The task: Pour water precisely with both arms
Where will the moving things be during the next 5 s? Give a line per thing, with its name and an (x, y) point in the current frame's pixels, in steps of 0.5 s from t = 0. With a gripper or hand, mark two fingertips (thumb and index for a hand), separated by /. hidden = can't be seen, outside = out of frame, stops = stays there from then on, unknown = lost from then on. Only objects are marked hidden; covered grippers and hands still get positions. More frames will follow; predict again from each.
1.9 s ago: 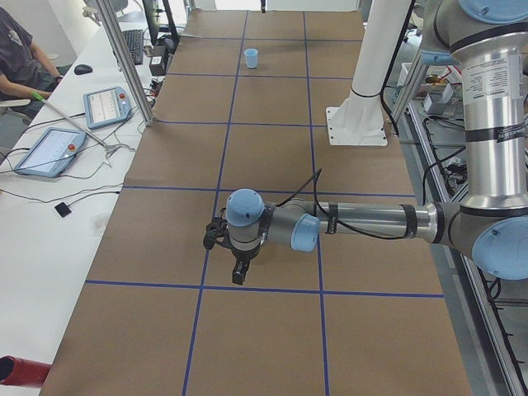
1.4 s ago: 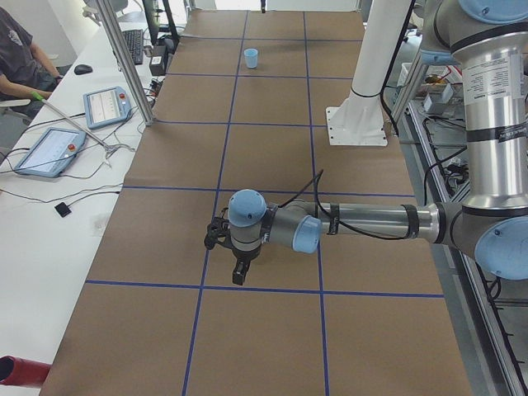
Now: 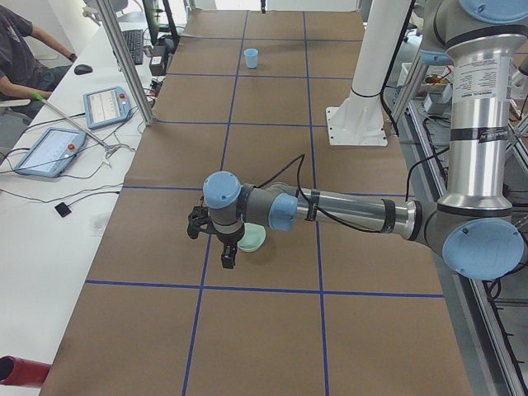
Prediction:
pale green bowl: (250, 237) (250, 237) (250, 237) (250, 237) (250, 237) (250, 237) hidden hidden (248, 123) (251, 121) (255, 118)
hand on the left: (49, 94)/(52, 98) (60, 75)/(64, 77) (66, 65)/(72, 66) (64, 73)/(69, 75) (56, 84)/(60, 86) (50, 93)/(53, 97) stops
robot's left gripper: (232, 263)/(237, 236) (236, 253)/(241, 229) (240, 260)/(245, 237) (244, 261)/(249, 240) (246, 261)/(251, 241) (247, 259)/(250, 244) (246, 242)/(246, 241) (241, 189)/(241, 188) (250, 141)/(250, 140) (255, 125)/(255, 125) (258, 125)/(258, 125)

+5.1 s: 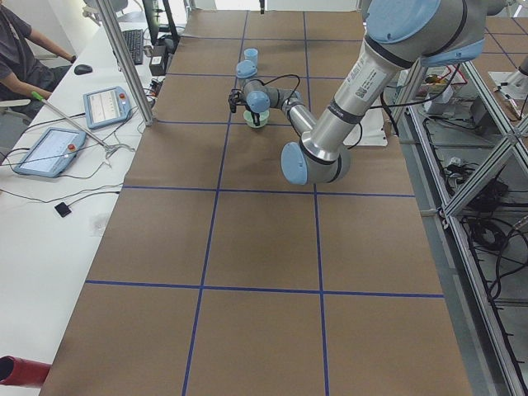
robot's left gripper: (258, 125)/(258, 125) (258, 125)/(258, 125) (258, 128)/(257, 122) (257, 122)/(256, 112) (259, 127)/(258, 117) (259, 129)/(258, 118) stops
robot's right gripper: (263, 13)/(262, 7) (263, 13)/(262, 7) (263, 13)/(262, 7) (262, 17)/(259, 12) (264, 29)/(256, 25) (265, 44)/(256, 38) (267, 50)/(258, 44) (265, 54)/(256, 48) (263, 58)/(255, 51) stops

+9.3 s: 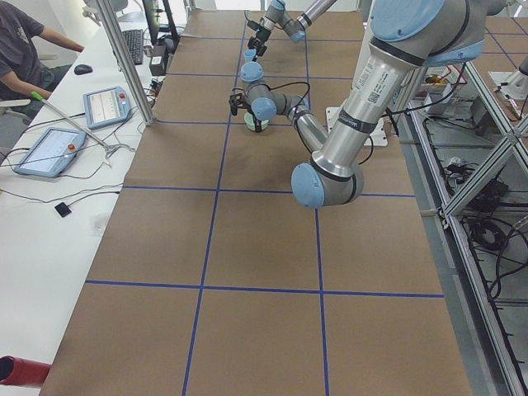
light blue cup: (250, 59) (249, 67) (247, 76) (246, 84) (251, 89) (256, 93) (258, 95) (256, 94) (255, 93) (253, 92) (251, 90)
robot's left gripper: (258, 132)/(257, 121) (256, 130)/(255, 119) (248, 137)/(247, 126) (240, 155)/(240, 143) (237, 166)/(238, 153) (237, 170)/(238, 157) (237, 172)/(238, 160) stops
robot's right gripper: (254, 61)/(248, 56) (248, 62)/(243, 58) (243, 68)/(239, 63) (249, 88)/(244, 81) (258, 99)/(253, 91) (262, 101)/(256, 93) (262, 101)/(256, 92) (262, 100)/(255, 91) (261, 99)/(252, 89) (260, 97)/(250, 88) (257, 97)/(246, 89)

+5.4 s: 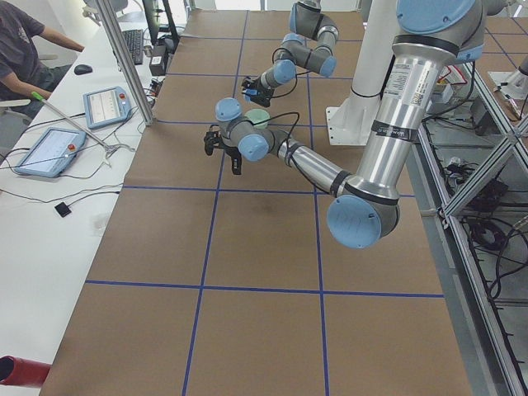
light blue cup: (250, 89) (248, 88) (246, 88) (247, 89) (246, 81) (245, 69) (249, 56) (253, 43) (257, 39) (260, 43) (264, 47)
robot's right gripper: (256, 94)/(244, 89) (254, 91)/(242, 87) (253, 89)/(241, 88) (252, 91)/(240, 88) (255, 94)/(244, 85) (250, 77)/(243, 67) (251, 62)/(247, 54) (255, 41)/(253, 35) (257, 40)/(256, 35) (260, 46)/(259, 41) (266, 47)/(263, 42)

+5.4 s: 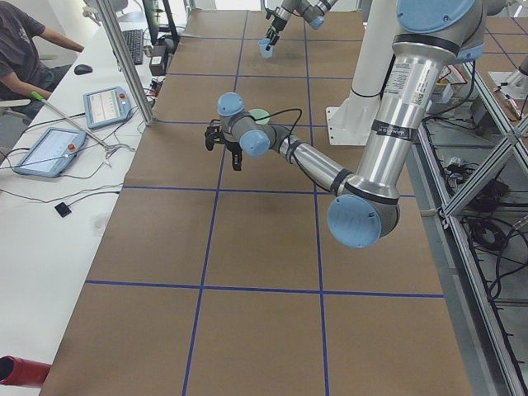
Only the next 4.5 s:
pale green bowl: (257, 120) (257, 120) (257, 120) (257, 120) (257, 120) (257, 120) (257, 120) (257, 120) (254, 127) (250, 139)
robot's left gripper: (239, 170)/(239, 157) (239, 170)/(240, 157) (239, 170)/(240, 157) (239, 169)/(240, 156) (244, 153)/(243, 141) (251, 133)/(251, 122) (258, 132)/(258, 122) (258, 133)/(258, 125) (257, 129)/(257, 129) (251, 140)/(251, 140)
robot's right gripper: (267, 49)/(265, 45) (269, 51)/(266, 45) (269, 51)/(265, 44) (268, 47)/(264, 41) (263, 38)/(260, 32) (254, 23)/(250, 17) (254, 18)/(249, 11) stops

